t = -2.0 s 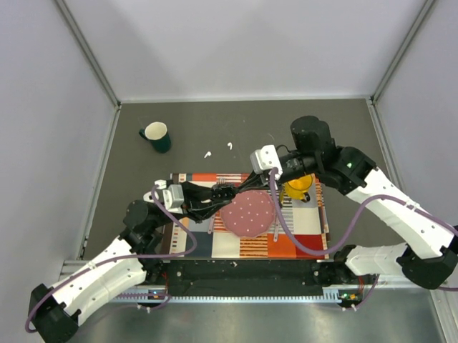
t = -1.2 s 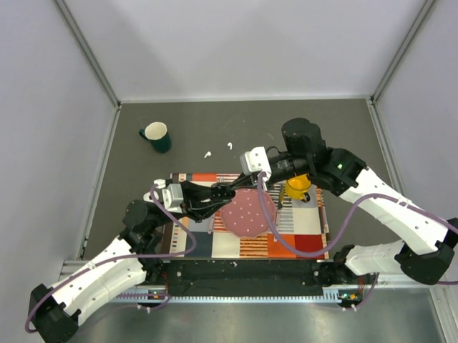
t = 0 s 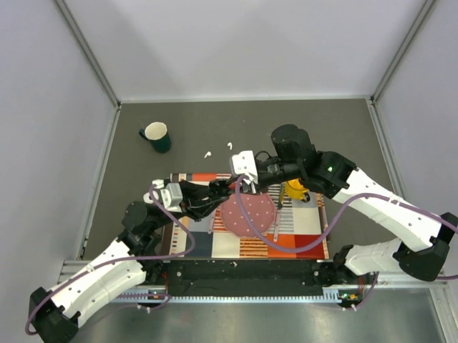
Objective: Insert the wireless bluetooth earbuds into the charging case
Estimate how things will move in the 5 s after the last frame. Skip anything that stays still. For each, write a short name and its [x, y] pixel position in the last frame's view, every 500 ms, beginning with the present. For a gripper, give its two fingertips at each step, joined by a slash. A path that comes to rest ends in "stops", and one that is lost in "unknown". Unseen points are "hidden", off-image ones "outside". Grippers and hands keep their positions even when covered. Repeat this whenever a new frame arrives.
black charging case: [219, 187] [216, 185] [213, 184] [213, 179] [212, 176] [212, 174] [211, 172] [210, 171] [211, 173] [206, 172] [202, 172]
black earbud: [222, 190] [218, 188] [216, 187] [216, 182] [215, 180] hidden hidden hidden hidden hidden hidden
robot's left gripper: [225, 188]/[228, 196] [222, 186]/[225, 193] [218, 183]/[222, 190] [220, 178]/[224, 185] [218, 173]/[222, 180] [219, 171]/[223, 178] [218, 169]/[222, 177] [217, 169]/[222, 176] [218, 170]/[223, 177] [212, 169]/[217, 175] [205, 170]/[211, 176]
robot's right gripper: [228, 192]/[226, 184] [233, 194]/[231, 179] [234, 158]/[241, 144] [223, 164]/[226, 165] [220, 164]/[222, 169] [216, 172]/[218, 176] [214, 176]/[215, 178] [213, 175]/[215, 177] [212, 175]/[216, 176] [214, 171]/[221, 171] [260, 132]/[272, 135]

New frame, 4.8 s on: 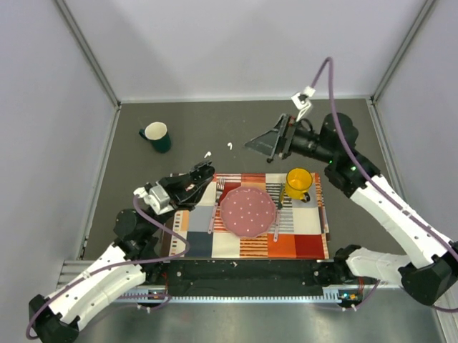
black earbud: [270, 159] [270, 159] [270, 159] [270, 159] [270, 159] [269, 160] [266, 162] [260, 166] stops
robot's right gripper: [244, 144]/[253, 143] [270, 144]/[280, 146] [271, 142]/[277, 142] [271, 154]/[277, 154] [269, 157]/[274, 157] [267, 159]/[272, 160] [264, 161]/[267, 161] [258, 164]/[265, 163] [258, 162]/[264, 161] [259, 154]/[263, 153] [257, 159]/[261, 159]

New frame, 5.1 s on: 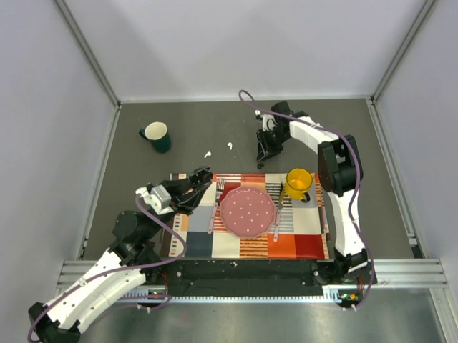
black earbud: [260, 166] [260, 166] [260, 166] [260, 166] [260, 166] [254, 156] [248, 145] [236, 145] [215, 161] [200, 173] [195, 176]
robot's right gripper: [257, 161]/[261, 160] [258, 162]/[262, 161] [259, 163]/[263, 162] [260, 165]/[263, 164] [261, 165]/[262, 165] [261, 163]/[262, 163] [253, 142]/[254, 142] [241, 141]/[242, 140] [211, 166]/[212, 165] [200, 169]/[200, 167] [196, 175]/[197, 173]

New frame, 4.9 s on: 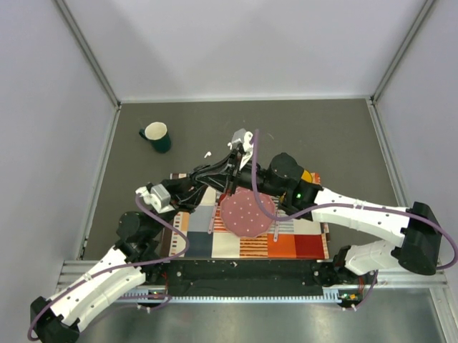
black charging case: [199, 174] [198, 174] [198, 173] [198, 173] [197, 173] [196, 174] [196, 175] [198, 177] [200, 179] [205, 182] [219, 189]
robot's left gripper: [206, 172]/[211, 178] [206, 172]/[212, 178] [206, 171]/[211, 177] [206, 171]/[211, 177] [205, 171]/[211, 177] [203, 171]/[209, 176] [203, 171]/[209, 177] [204, 171]/[209, 177] [205, 172]/[210, 178] [212, 180]/[217, 187] [225, 189]/[227, 196]
robot's right gripper: [196, 175]/[197, 174] [196, 172]/[196, 170] [196, 172]/[196, 170] [197, 173]/[198, 171] [196, 176]/[200, 169] [198, 170]/[204, 160] [197, 165]/[198, 163] [195, 174]/[195, 174] [196, 178]/[198, 174] [204, 185]/[206, 177] [229, 187]/[228, 181]

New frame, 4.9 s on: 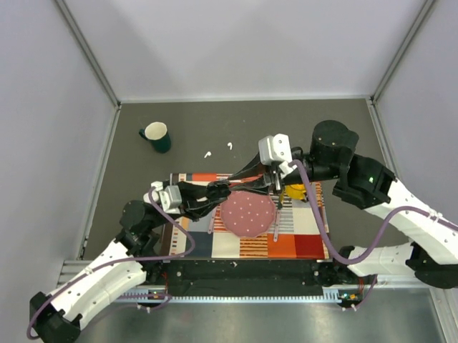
robot's right gripper: [229, 186]/[228, 179] [225, 197]/[225, 192] [221, 194]/[220, 190] [219, 191]/[219, 190] [218, 189]/[218, 189] [216, 185]/[216, 185] [214, 184]/[214, 184] [214, 186]/[215, 183] [215, 186]/[216, 179] [226, 166]/[232, 150] [212, 165]/[221, 153]

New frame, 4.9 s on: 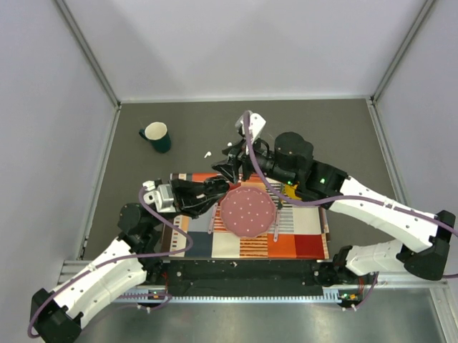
black charging case: [216, 186] [217, 188] [226, 166] [242, 149] [257, 147] [257, 155] stops
robot's left gripper: [223, 184]/[225, 192] [223, 182]/[226, 190] [229, 164]/[233, 169] [249, 147]/[253, 147] [261, 148]/[265, 146] [262, 160]/[266, 158] [259, 159]/[264, 158] [250, 157]/[262, 155] [234, 141]/[249, 140] [166, 166]/[191, 159] [145, 179]/[171, 180]
robot's right gripper: [213, 164]/[222, 151] [211, 175]/[218, 161] [241, 148]/[259, 138] [280, 139]/[301, 134] [278, 146]/[300, 138] [274, 148]/[297, 139] [274, 148]/[297, 139] [273, 149]/[295, 139] [273, 148]/[295, 139] [268, 149]/[290, 141] [264, 152]/[286, 142]

